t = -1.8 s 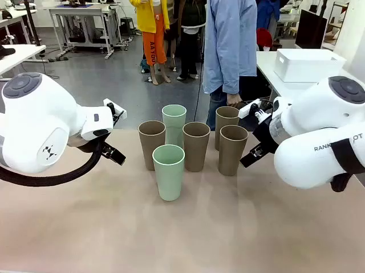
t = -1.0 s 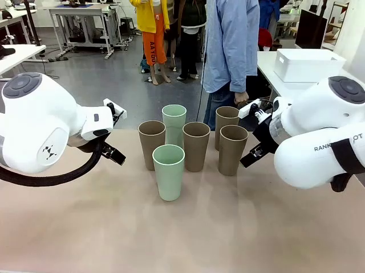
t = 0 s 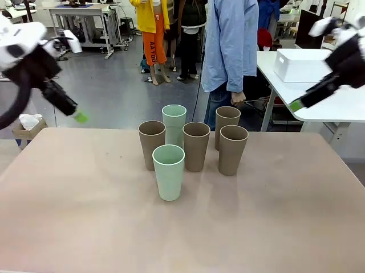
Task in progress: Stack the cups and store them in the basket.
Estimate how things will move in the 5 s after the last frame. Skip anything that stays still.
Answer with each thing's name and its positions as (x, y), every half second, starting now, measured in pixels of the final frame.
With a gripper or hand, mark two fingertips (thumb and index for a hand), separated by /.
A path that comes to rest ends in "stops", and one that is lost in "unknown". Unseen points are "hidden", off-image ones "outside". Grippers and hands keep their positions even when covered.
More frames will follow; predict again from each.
hand on the left: (245, 101)/(242, 103) (246, 101)/(243, 103) (247, 101)/(244, 103) (248, 101)/(244, 103) (246, 101)/(242, 103) (232, 97)/(229, 99) (204, 106)/(200, 106) (166, 118)/(162, 119) (157, 120)/(154, 123) (154, 121)/(150, 124) (149, 124)/(146, 127)
hand on the right: outside outside outside outside outside outside (233, 95)/(236, 96) (225, 105)/(228, 107) (224, 110)/(227, 113) (223, 113)/(226, 116) (220, 114)/(223, 117)
robot's left gripper: (87, 121)/(78, 107) (37, 133)/(43, 117) (34, 134)/(40, 117) (38, 131)/(43, 114) stops
robot's right gripper: (306, 96)/(289, 108) (350, 107)/(347, 123) (353, 111)/(352, 125) (351, 111)/(350, 124) (352, 113)/(350, 126) stops

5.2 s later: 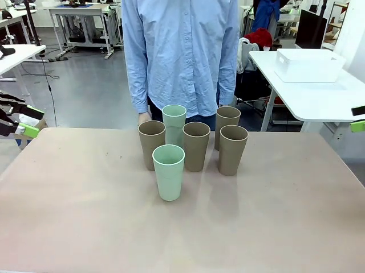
hand on the left: (150, 125)/(147, 128) (145, 124)/(141, 127) (154, 122)/(149, 125) (158, 121)/(154, 124) stops
robot's left gripper: (37, 133)/(43, 116) (37, 133)/(43, 116) (49, 128)/(55, 113) (93, 130)/(99, 116) (106, 138)/(113, 126) (113, 141)/(120, 128) (129, 151)/(135, 135) (133, 150)/(139, 135) (136, 150)/(142, 134) (141, 149)/(147, 133) (147, 151)/(152, 136)
robot's right gripper: (352, 114)/(351, 127) (353, 113)/(351, 126) (330, 109)/(329, 121) (287, 123)/(291, 135) (274, 138)/(280, 148) (271, 139)/(279, 151) (254, 150)/(261, 164) (246, 144)/(252, 157) (239, 144)/(244, 157) (235, 144)/(239, 157) (230, 145)/(234, 158)

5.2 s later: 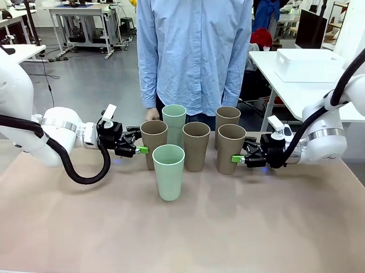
brown cup: (155, 145) (155, 145) (156, 146) (156, 146) (156, 146) (156, 146) (145, 140) (128, 132) (98, 145) (76, 136) (77, 137)
brown cup: (230, 148) (230, 148) (230, 148) (229, 148) (229, 147) (229, 147) (234, 142) (243, 134) (268, 140) (283, 144) (283, 145)
robot's left gripper: (148, 151)/(153, 136) (154, 153)/(160, 138) (158, 154)/(164, 139) (158, 154)/(164, 139) (162, 151)/(166, 141) (160, 152)/(165, 139) (159, 152)/(164, 139) (137, 139)/(144, 124) (104, 156)/(114, 137) (80, 147)/(91, 126) (82, 148)/(92, 128)
robot's right gripper: (227, 145)/(231, 158) (224, 147)/(227, 159) (222, 146)/(226, 158) (222, 145)/(225, 157) (220, 146)/(222, 153) (221, 145)/(224, 155) (222, 144)/(225, 154) (231, 131)/(235, 143) (254, 135)/(260, 151) (270, 139)/(278, 156) (270, 140)/(278, 157)

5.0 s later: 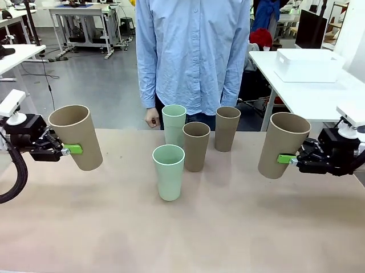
green cup: (174, 127) (174, 127) (174, 127) (165, 103) (120, 65) (68, 63) (68, 100) (70, 117) stops
brown cup: (226, 129) (226, 129) (226, 129) (234, 105) (265, 72) (299, 75) (294, 111) (290, 126) stops
green cup: (169, 172) (169, 172) (169, 172) (169, 172) (169, 172) (169, 172) (169, 172) (169, 172) (169, 172) (158, 144) (103, 37)
brown cup: (196, 146) (196, 146) (196, 146) (196, 146) (196, 146) (196, 146) (196, 146) (196, 146) (196, 146) (211, 123) (282, 42)
hand on the left: (159, 125)/(154, 126) (170, 112)/(159, 119) (181, 100)/(165, 112) (166, 71)/(153, 85) (124, 35)/(108, 37) (90, 39)/(53, 24) (91, 84)/(41, 76) (118, 115)/(80, 118) (188, 143)/(173, 162) (173, 119)/(159, 132) (125, 9)/(78, 1)
hand on the right: outside outside (216, 99)/(233, 104) (229, 76)/(246, 77) (258, 47)/(281, 34) (279, 55)/(318, 26) (274, 90)/(322, 70) (247, 115)/(284, 110) (186, 138)/(197, 146) (202, 111)/(216, 114) (272, 16)/(302, 8)

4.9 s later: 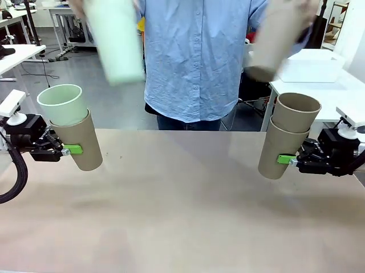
green cup: (116, 36) (54, 39) (60, 83) (61, 100) stops
brown cup: (275, 36) (310, 63) (301, 95) (299, 109) stops
hand on the left: (137, 7)/(91, 0) (77, 18)/(26, 6) (79, 68)/(29, 62) (98, 38)/(86, 35) (151, 119)/(145, 121) (152, 126)/(148, 129) (149, 127)/(145, 128) (146, 126)/(143, 128) (148, 125)/(144, 126) (165, 125)/(161, 127) (198, 119)/(194, 121)
hand on the right: (267, 10)/(297, 5) (291, 41)/(323, 22) (286, 72)/(316, 70) (283, 27)/(287, 35) (226, 126)/(230, 129) (222, 124)/(226, 127) (223, 124)/(226, 126) (220, 125)/(224, 127) (217, 121)/(221, 122) (221, 109)/(224, 111) (229, 100)/(232, 101)

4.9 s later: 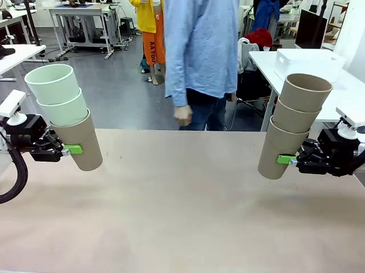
white plastic basket: (309, 65) (309, 65) (309, 65) (309, 65) (308, 64) (305, 53) (295, 41) (287, 43) (273, 49) (247, 62) (232, 69)
hand on the left: (190, 122)/(186, 124) (229, 106)/(226, 109) (244, 103)/(240, 106) (321, 58)/(323, 62) (331, 57)/(345, 56) (333, 50)/(339, 53) (308, 37)/(307, 42) (291, 36)/(294, 42) (261, 39)/(267, 48) (214, 49)/(216, 60) (188, 54)/(189, 65)
hand on the right: (229, 100)/(232, 101) outside outside (270, 58)/(273, 62) (283, 48)/(283, 55) (283, 34)/(281, 37) (282, 19)/(284, 27) (287, 21)/(286, 29) (287, 26)/(282, 35) (279, 38)/(270, 47) (274, 44)/(263, 53)

